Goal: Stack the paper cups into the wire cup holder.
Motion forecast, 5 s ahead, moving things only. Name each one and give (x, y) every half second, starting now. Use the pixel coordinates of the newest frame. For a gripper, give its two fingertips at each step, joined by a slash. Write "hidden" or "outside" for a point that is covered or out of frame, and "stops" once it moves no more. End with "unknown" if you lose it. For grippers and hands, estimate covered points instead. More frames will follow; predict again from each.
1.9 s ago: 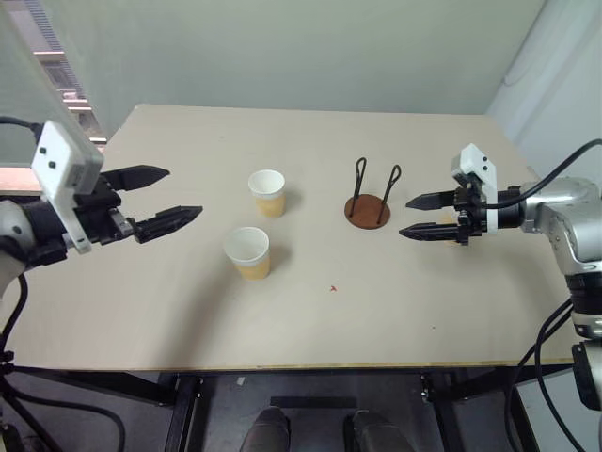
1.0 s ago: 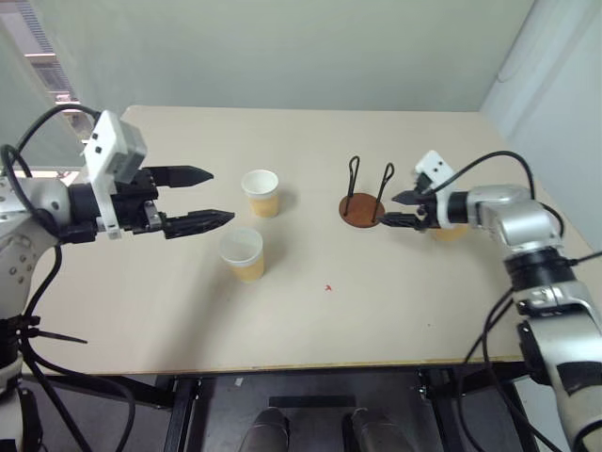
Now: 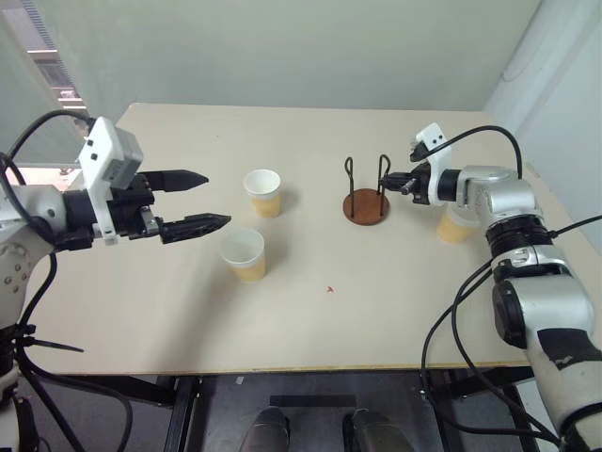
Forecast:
wire cup holder with round wooden base: (366, 194) (367, 226) (353, 244) (339, 263) (336, 266) (336, 266) (336, 266) (336, 266) (336, 266) (336, 266) (346, 269)
yellow and white paper cup: (246, 253) (246, 253) (246, 253) (246, 253) (246, 253) (246, 253) (244, 256) (241, 260) (253, 241) (310, 196) (348, 211)
left gripper: (209, 180)/(231, 218) (222, 209)/(238, 250) (229, 221)/(242, 264) (237, 233)/(246, 279) (221, 232)/(228, 281) (217, 233)/(222, 279) (228, 246)/(230, 281) (237, 262)/(240, 279) (249, 244)/(255, 256) (301, 193)/(312, 213) (340, 212)/(347, 228)
right gripper: (381, 179)/(379, 183) (387, 207)/(385, 211) (382, 230)/(378, 242) (377, 253)/(371, 273) (392, 229)/(388, 257) (391, 227)/(398, 260) (390, 230)/(402, 264) (392, 231)/(404, 267) (398, 208)/(407, 243) (416, 195)/(422, 233) (439, 188)/(439, 227)

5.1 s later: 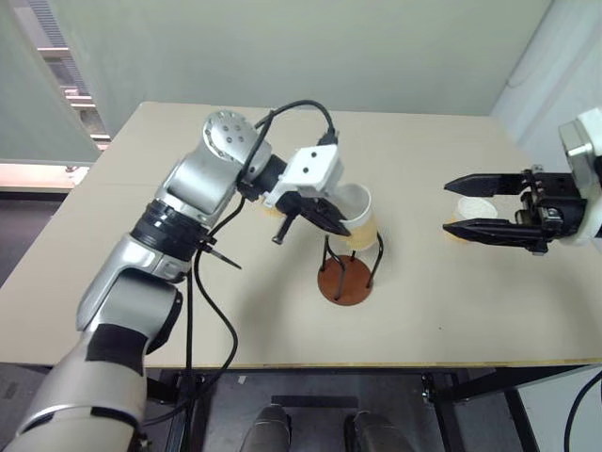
yellow and white paper cup: (354, 217) (359, 263) (353, 264) stops
yellow and white paper cup: (470, 220) (470, 220) (470, 220) (470, 220) (470, 220) (440, 178) (378, 213) (363, 227) (359, 242) (353, 258) (352, 262)
left gripper: (346, 219)/(352, 234) (357, 246)/(349, 262) (341, 178)/(336, 221) (304, 165)/(308, 215) (275, 173)/(281, 222) (239, 163)/(248, 213) (248, 161)/(255, 211) (254, 159)/(261, 209) (257, 159)/(264, 210) (258, 164)/(266, 212) (256, 157)/(265, 202)
right gripper: (444, 186)/(442, 226) (453, 180)/(448, 217) (472, 187)/(461, 220) (468, 204)/(462, 234) (470, 222)/(465, 231) (454, 180)/(444, 194) (395, 216)/(390, 231) (379, 230)/(375, 244) (370, 236)/(370, 251) (360, 208)/(368, 242) (390, 168)/(391, 202)

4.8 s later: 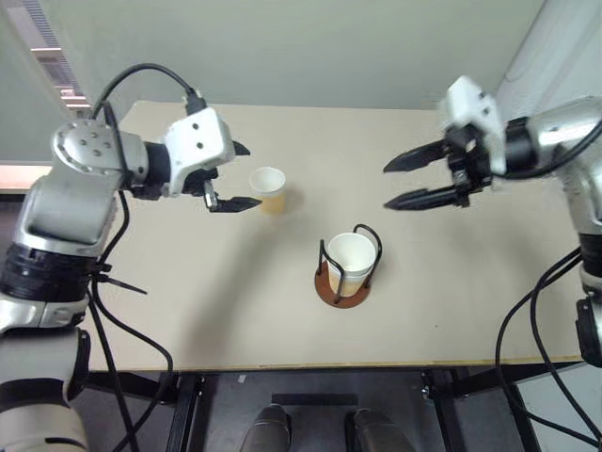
yellow and white paper cup: (267, 193) (267, 193) (267, 193) hidden hidden hidden (344, 189) (362, 222) (363, 233) (360, 248) (357, 258)
left gripper: (250, 153)/(262, 202) (265, 162)/(270, 203) (264, 174)/(264, 214) (270, 192)/(270, 212) (285, 194)/(289, 208) (304, 186)/(315, 207) (332, 188)/(345, 214) (354, 219)/(360, 241) (357, 230)/(360, 253) (315, 169)/(319, 209) (233, 130)/(251, 175)
right gripper: (383, 170)/(384, 205) (400, 164)/(403, 196) (404, 168)/(408, 200) (409, 168)/(412, 202) (426, 174)/(430, 212) (452, 186)/(459, 227) (478, 191)/(486, 236) (489, 186)/(492, 233) (488, 186)/(491, 232) (480, 199)/(484, 242) (467, 214)/(472, 252)

